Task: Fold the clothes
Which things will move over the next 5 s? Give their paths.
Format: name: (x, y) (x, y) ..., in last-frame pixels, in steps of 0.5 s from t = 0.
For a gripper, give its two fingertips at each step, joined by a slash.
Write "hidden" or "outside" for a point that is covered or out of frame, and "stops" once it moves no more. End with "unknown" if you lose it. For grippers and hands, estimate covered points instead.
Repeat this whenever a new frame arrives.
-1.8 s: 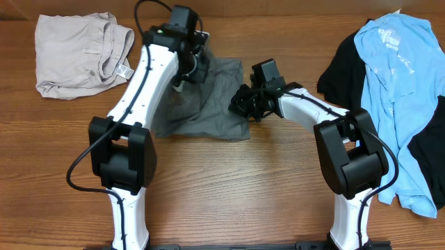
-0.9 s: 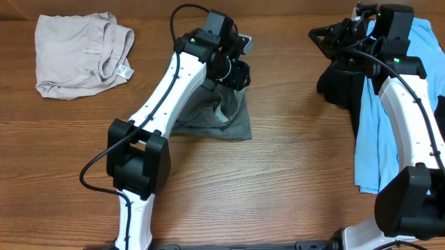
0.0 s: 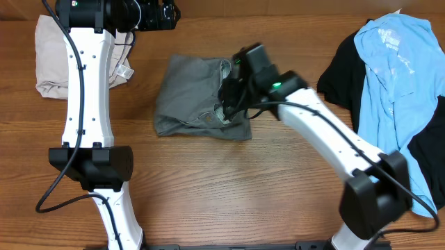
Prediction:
dark grey shorts: (203, 99) (203, 99) (210, 99) (210, 99) (213, 97) (217, 95) (223, 95) (222, 96) (222, 96) (222, 96) (218, 94)
robot's left gripper: (146, 19)/(179, 14) (140, 22)/(174, 19) (136, 25)/(172, 21) (135, 24)/(170, 21) (135, 24)/(170, 21) (134, 24)/(169, 21) (134, 25)/(169, 22) (155, 31)/(191, 32) (255, 77)/(284, 95) (242, 91)/(268, 109) (243, 97)/(263, 112)
robot's right gripper: (220, 96)/(234, 97) (227, 100)/(228, 100) (241, 105)/(254, 108) (234, 82)/(251, 86) (227, 95)/(237, 97) (234, 85)/(234, 85) (259, 84)/(263, 85) (298, 40)/(324, 50) (347, 35)/(374, 52) (346, 38)/(374, 55) (346, 40)/(374, 57)

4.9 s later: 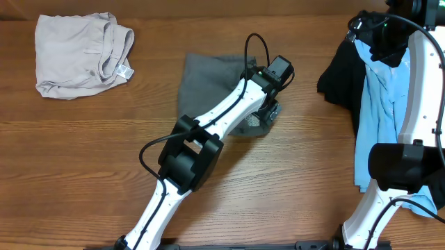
dark grey shorts: (222, 96) (201, 86) (181, 77) (179, 78) (179, 78) (175, 75) (167, 71) (155, 47) (103, 32) (43, 20) (44, 32)
robot's left gripper: (242, 98)/(265, 114) (229, 87)/(243, 103) (187, 90)/(213, 103) (197, 90)/(224, 99) (200, 94)/(225, 102) (201, 94)/(211, 98) (200, 97)/(201, 98) (164, 42)/(166, 42) (96, 27)/(97, 27) (20, 8)/(22, 8) (24, 28)/(26, 28)

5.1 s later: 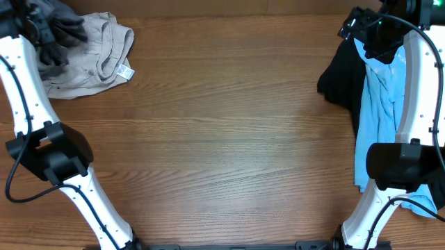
dark grey shorts: (47, 36) (71, 43) (75, 45) (76, 46) (79, 47) stops
robot's left gripper: (35, 35)/(37, 35) (87, 38)/(95, 37) (95, 34)/(128, 30) (69, 8)/(106, 10) (88, 41)/(118, 43) (86, 45)/(117, 46) (19, 46)/(55, 34) (58, 84)/(86, 73) (46, 78)/(78, 66) (22, 52)/(61, 38) (103, 37)/(139, 33)
robot's right gripper: (338, 35)/(366, 52) (338, 36)/(366, 53) (338, 36)/(366, 53) (338, 36)/(366, 52) (338, 39)/(366, 56) (338, 39)/(366, 56) (338, 40)/(366, 57) (336, 39)/(364, 57) (336, 38)/(364, 55) (343, 33)/(377, 52) (346, 43)/(387, 58)

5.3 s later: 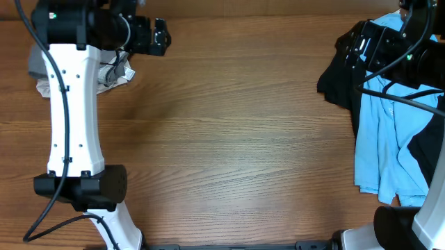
robot's left gripper: (132, 38)/(170, 40) (135, 37)/(172, 42) (134, 38)/(172, 42) (134, 38)/(172, 42) (134, 38)/(172, 42) (134, 38)/(172, 42) (134, 38)/(172, 42) (134, 38)/(172, 42) (134, 38)/(172, 42) (127, 12)/(169, 21) (128, 72)/(168, 83)
robot's right gripper: (335, 46)/(375, 59) (333, 46)/(372, 60) (374, 35)/(424, 45) (336, 96)/(378, 95) (321, 133)/(360, 128) (316, 140)/(353, 135) stops

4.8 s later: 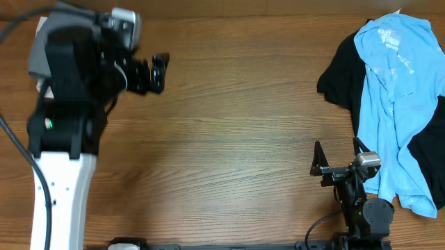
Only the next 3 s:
robot's left gripper: (125, 48)/(167, 58) (134, 111)/(173, 122) (129, 135)/(168, 144) (128, 139)/(167, 148) (132, 143)/(169, 152) stops

